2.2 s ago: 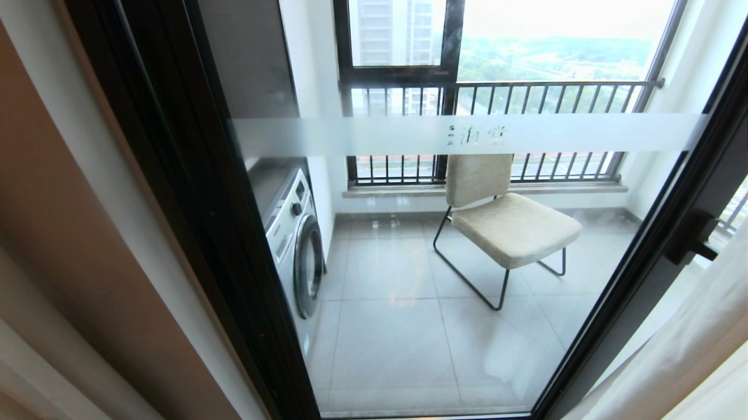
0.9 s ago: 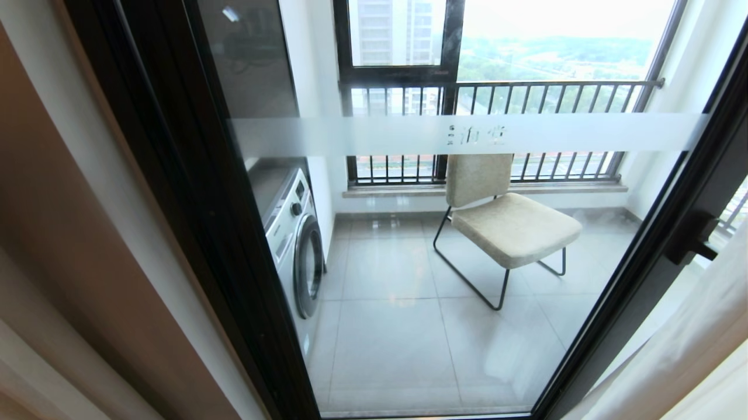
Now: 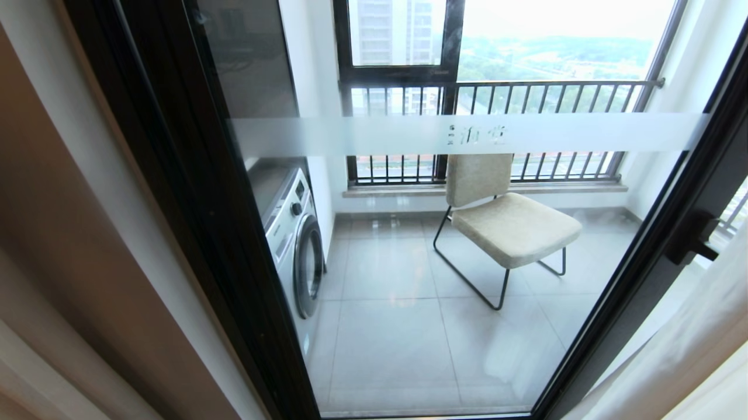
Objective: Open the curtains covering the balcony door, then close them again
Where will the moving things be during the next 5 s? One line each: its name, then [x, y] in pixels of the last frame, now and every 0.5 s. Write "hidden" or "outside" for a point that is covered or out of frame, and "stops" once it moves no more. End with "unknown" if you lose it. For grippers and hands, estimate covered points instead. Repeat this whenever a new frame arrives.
white sheer curtain: [41, 350] [41, 350] [42, 350] [45, 349] [47, 347] [49, 344] [51, 340] [53, 335] [58, 323] [73, 289] [86, 258]
robot's left gripper: outside outside outside outside outside outside outside outside outside outside [64, 88]

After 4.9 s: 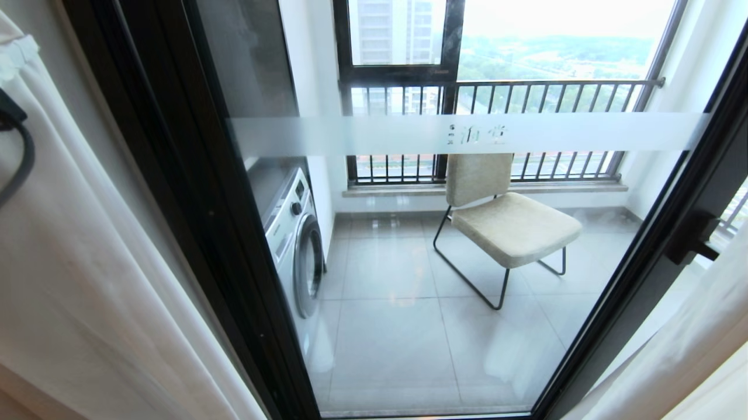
white sheer curtain: [84, 262] [91, 244] [92, 241] [94, 239] [95, 237] [96, 235] [96, 234] [98, 232] stops
robot's left gripper: [47, 77] [78, 86] [80, 86] [88, 93] [97, 103] [100, 107] [103, 112] [114, 112] [124, 110] [125, 107] [123, 104]

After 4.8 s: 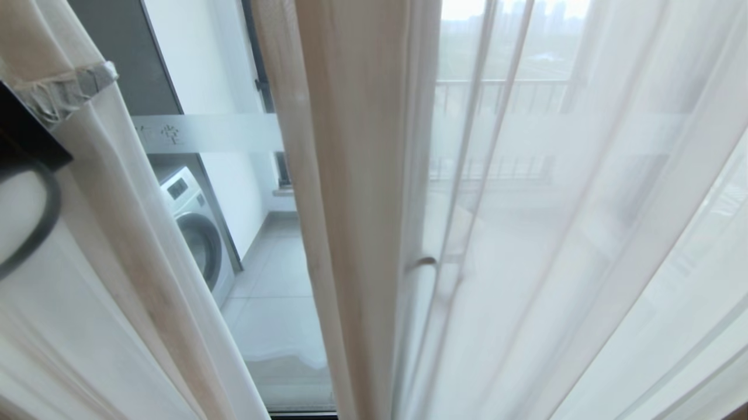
white sheer curtain: [101, 230] [101, 230] [101, 230] [102, 230] [103, 230] [103, 231] [106, 233] [113, 231] [155, 221] [208, 215] [234, 212]
robot's left gripper: [124, 105] [123, 103] [118, 99] [117, 100] [118, 99] [115, 98] [108, 86] [126, 26] outside outside [475, 27]

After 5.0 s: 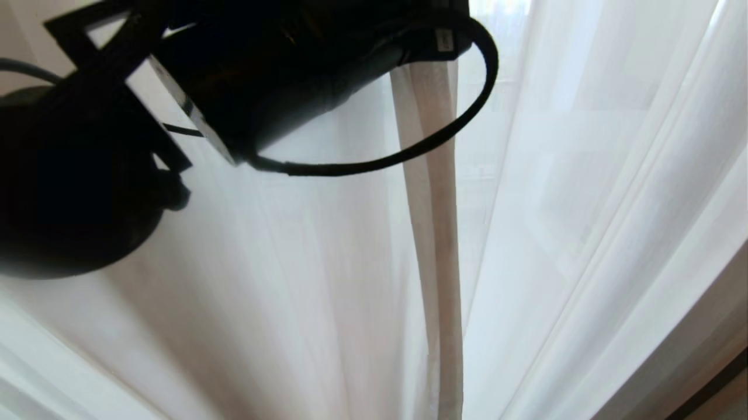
white sheer curtain: [234, 212] [187, 222] [136, 232] [130, 226] [140, 221] [155, 217] [167, 214] stops
robot's left gripper: [475, 27] outside [157, 18] [47, 92] [42, 137] [39, 156] [36, 159] outside outside outside outside

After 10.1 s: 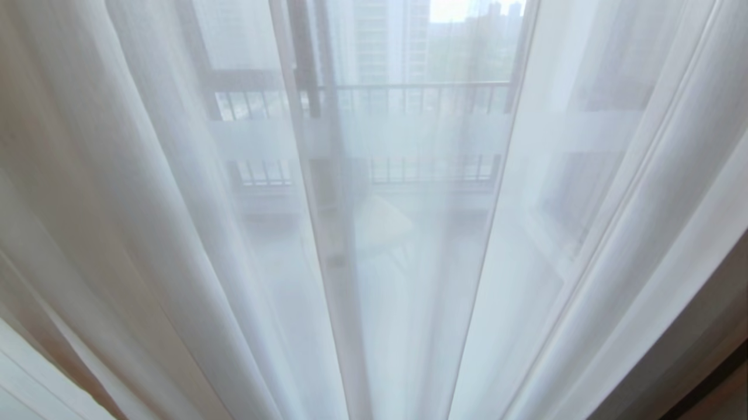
white sheer curtain: [166, 212] [135, 222] [107, 234] [93, 241] stops

